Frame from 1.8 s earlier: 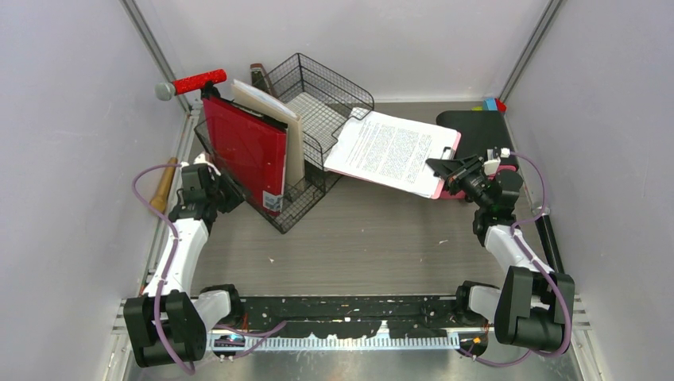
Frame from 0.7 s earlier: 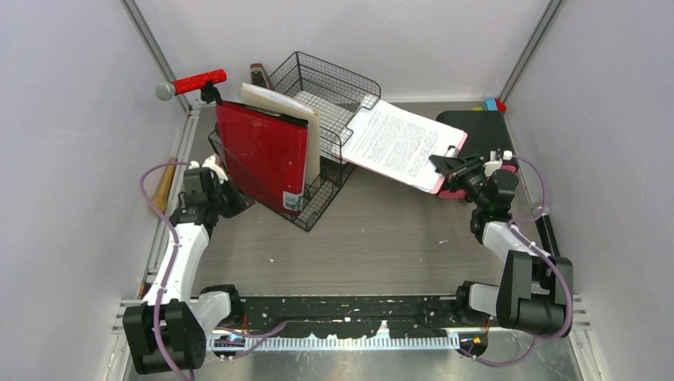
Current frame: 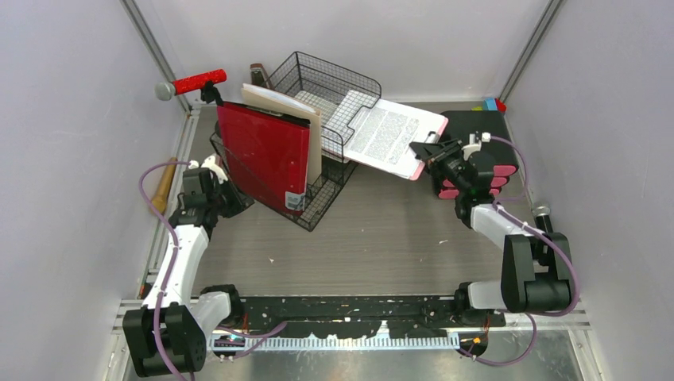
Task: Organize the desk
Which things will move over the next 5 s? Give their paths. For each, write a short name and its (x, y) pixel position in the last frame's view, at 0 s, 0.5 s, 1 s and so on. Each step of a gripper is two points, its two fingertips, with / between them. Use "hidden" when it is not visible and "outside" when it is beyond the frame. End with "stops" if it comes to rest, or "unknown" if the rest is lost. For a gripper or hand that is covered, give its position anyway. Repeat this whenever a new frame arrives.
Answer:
pink clipboard with paper: (384, 135) (366, 130) (354, 125) (344, 121) (339, 119) (339, 119) (335, 117) (330, 115) (327, 114) stops
robot's right gripper: (411, 144)/(411, 147) (389, 141)/(390, 143) (375, 138)/(376, 140) (364, 135)/(365, 138) (358, 134)/(362, 141) (370, 126)/(375, 135) (375, 131)/(376, 133) (364, 129)/(365, 131) stops

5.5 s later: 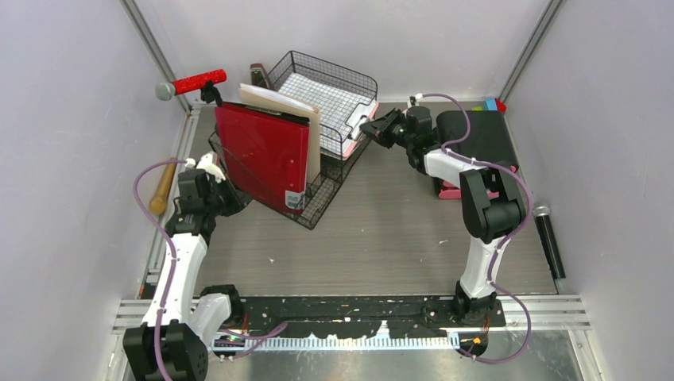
pink clipboard with paper: (324, 114) (324, 114) (324, 113) (323, 113) (322, 112) (321, 112) (321, 112) (321, 112) (321, 112) (321, 111) (307, 117)
black wire desk organizer: (295, 138) (295, 138) (295, 138) (295, 137) (295, 136) (295, 136) (295, 136) (295, 136) (295, 136) (291, 134) (277, 133)
red binder: (264, 155) (264, 155) (264, 155) (265, 154) (266, 153) (266, 153) (266, 153) (266, 153) (266, 153) (259, 149) (234, 139)
beige book: (282, 134) (282, 134) (282, 133) (282, 133) (282, 132) (282, 132) (282, 132) (282, 132) (282, 132) (276, 129) (256, 122)
robot's left gripper: (250, 196)/(250, 196) (250, 196)/(250, 196) (250, 196)/(250, 196) (250, 196)/(250, 196) (250, 196)/(250, 196) (249, 196)/(249, 196) (244, 196)/(244, 196) (237, 189)/(255, 185) (250, 180)/(269, 177) (241, 172)/(257, 172) (202, 152)/(214, 154)
robot's right gripper: (360, 130)/(361, 131) (357, 129)/(362, 135) (364, 121)/(369, 129) (365, 116)/(370, 123) (366, 114)/(370, 122) (367, 116)/(372, 123) (368, 111)/(373, 121) (374, 103)/(379, 114) (394, 108)/(399, 118) (399, 124)/(407, 129) (410, 136)/(419, 139)

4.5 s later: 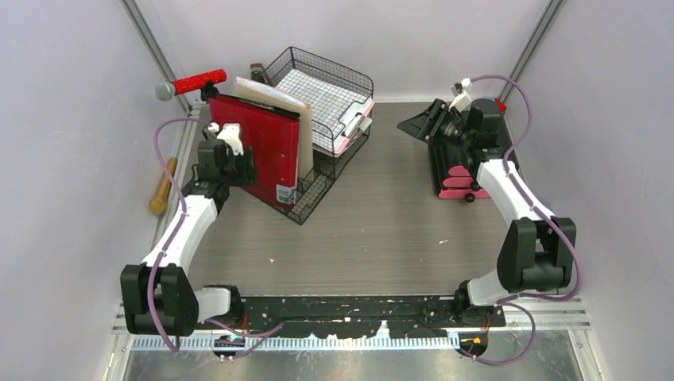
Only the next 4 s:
pink clipboard with paper: (321, 111) (306, 118) (293, 123) (286, 124) stops
black wire desk organizer: (291, 134) (276, 133) (264, 133) (256, 133) stops
red binder: (258, 148) (232, 138) (217, 132) (212, 128) stops
beige book: (276, 128) (254, 121) (242, 118) stops
robot's left gripper: (239, 170)/(254, 170) (200, 151)/(212, 153) (187, 145)/(194, 146) (174, 134)/(189, 139) (144, 143)/(180, 145) (171, 178)/(207, 176) (192, 196)/(226, 197) (200, 203)/(233, 204) (203, 206)/(238, 211)
robot's right gripper: (399, 126)/(407, 131) (410, 136)/(420, 139) (413, 137)/(422, 140) (413, 137)/(422, 141) (416, 135)/(431, 138) (424, 137)/(448, 137) (437, 149)/(466, 147) (447, 187)/(480, 186) (455, 194)/(490, 192)

